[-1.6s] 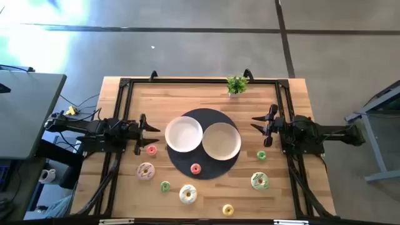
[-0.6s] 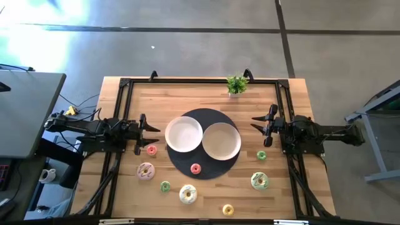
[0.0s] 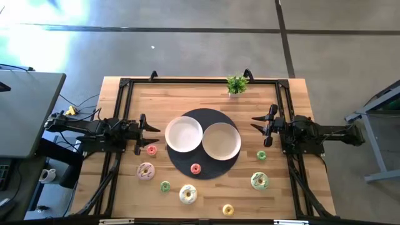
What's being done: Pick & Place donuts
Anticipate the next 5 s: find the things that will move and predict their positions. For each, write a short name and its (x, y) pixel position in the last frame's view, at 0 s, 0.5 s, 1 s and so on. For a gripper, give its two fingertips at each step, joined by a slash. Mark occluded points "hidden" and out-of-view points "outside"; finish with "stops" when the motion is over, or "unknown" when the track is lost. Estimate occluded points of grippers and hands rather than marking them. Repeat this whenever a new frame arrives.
robot's left gripper: (160, 132)/(159, 140) (160, 132)/(159, 140) (160, 132)/(159, 140) (160, 132)/(159, 140) (160, 132)/(159, 140) (160, 132)/(159, 141) (160, 133)/(158, 141) (157, 125)/(156, 132) (150, 133)/(151, 140) (152, 159)/(152, 165) (150, 162)/(149, 170)
robot's right gripper: (251, 124)/(252, 119) (251, 124)/(252, 119) (251, 124)/(252, 119) (251, 124)/(252, 119) (251, 124)/(252, 119) (251, 124)/(252, 119) (252, 123)/(253, 118) (256, 114)/(258, 110) (253, 114)/(255, 109) stops

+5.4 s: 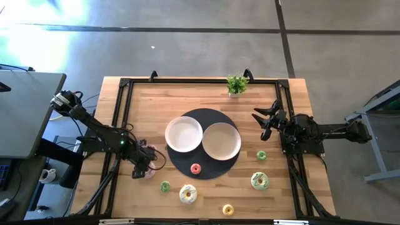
large pink donut: (146, 170) (153, 166) (169, 157) (179, 128) stops
robot's left gripper: (148, 159)/(148, 167) (148, 163)/(148, 164) (170, 150)/(170, 150) (179, 124)/(179, 124) (180, 122)/(180, 122) (181, 120)/(182, 122) (178, 118)/(180, 122) (187, 153)/(186, 158) (193, 165)/(192, 171) (190, 180)/(190, 186) (187, 185)/(188, 190)
robot's right gripper: (252, 114)/(254, 109) (252, 114)/(254, 109) (254, 112)/(256, 107) (255, 111)/(256, 107) (255, 112)/(256, 107) (255, 112)/(256, 107) (255, 112)/(256, 107) (255, 112)/(256, 107) (254, 116)/(255, 111) (233, 133)/(233, 127) (219, 140)/(219, 135)

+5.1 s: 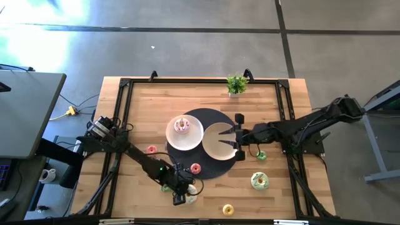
large white donut: (188, 194) (191, 173) (192, 130) stops
robot's left gripper: (188, 185)/(188, 190) (189, 170)/(189, 170) (187, 131)/(188, 132) (190, 128)/(190, 128) (191, 127)/(191, 127) (191, 127)/(193, 129) (189, 127)/(191, 130) (192, 126)/(194, 129) (193, 126)/(195, 129) (189, 126)/(191, 129) (189, 125)/(192, 129)

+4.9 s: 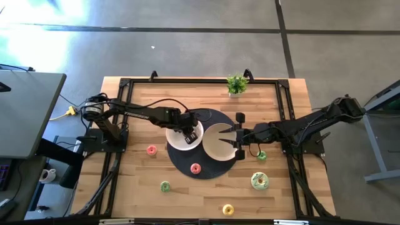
large green donut: (260, 181) (260, 181) (260, 181) (260, 181) (260, 181) (260, 181) (259, 181) (253, 181) (237, 154) (208, 137) (186, 140)
robot's left gripper: (190, 126)/(192, 129) (189, 123)/(193, 130) (190, 125)/(194, 132) (174, 122)/(178, 129) (162, 133)/(167, 140) (168, 135)/(172, 141) (168, 135)/(173, 142) (168, 135)/(173, 142) (167, 137)/(172, 144) (170, 133)/(174, 139) (170, 133)/(174, 140)
robot's right gripper: (219, 139)/(219, 133) (219, 139)/(219, 133) (219, 138)/(219, 132) (221, 143)/(221, 137) (234, 164)/(233, 158) (255, 175)/(254, 170) (262, 178)/(261, 173) (257, 176)/(257, 174) (238, 158)/(238, 158) (215, 132)/(215, 132) (188, 141)/(189, 141)

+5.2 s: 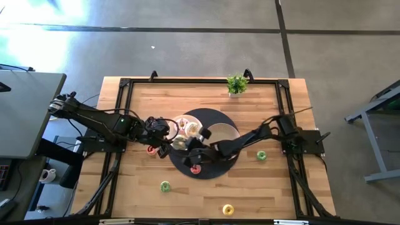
robot's right gripper: (185, 141)/(185, 141) (186, 137)/(187, 137) (185, 138)/(188, 133) (191, 147)/(193, 140) (197, 168)/(198, 162) (197, 166)/(198, 161) (196, 168)/(197, 163) (194, 165)/(196, 160) (195, 168)/(196, 163) (196, 166)/(196, 165) (220, 139)/(220, 138)

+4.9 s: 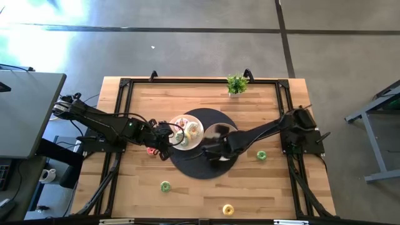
small red donut: (151, 150) (151, 150) (151, 150) (151, 150) hidden hidden hidden hidden (188, 150) (201, 143) (214, 136)
robot's left gripper: (168, 136)/(172, 144) (168, 137)/(172, 144) (168, 137)/(172, 144) (170, 135)/(174, 143) (149, 139)/(153, 146) (150, 147)/(154, 153) (152, 148)/(155, 153) (162, 153)/(162, 154) (193, 149)/(193, 149) (208, 135)/(208, 136) (216, 133)/(217, 136)
robot's right gripper: (212, 145)/(212, 144) (225, 134)/(225, 133) (225, 134)/(226, 130) (224, 134)/(226, 128) (219, 133)/(222, 127) (218, 134)/(221, 128) (218, 133)/(221, 127) (223, 135)/(225, 130) (243, 137)/(246, 132) (250, 137)/(254, 133) (253, 138)/(257, 133)

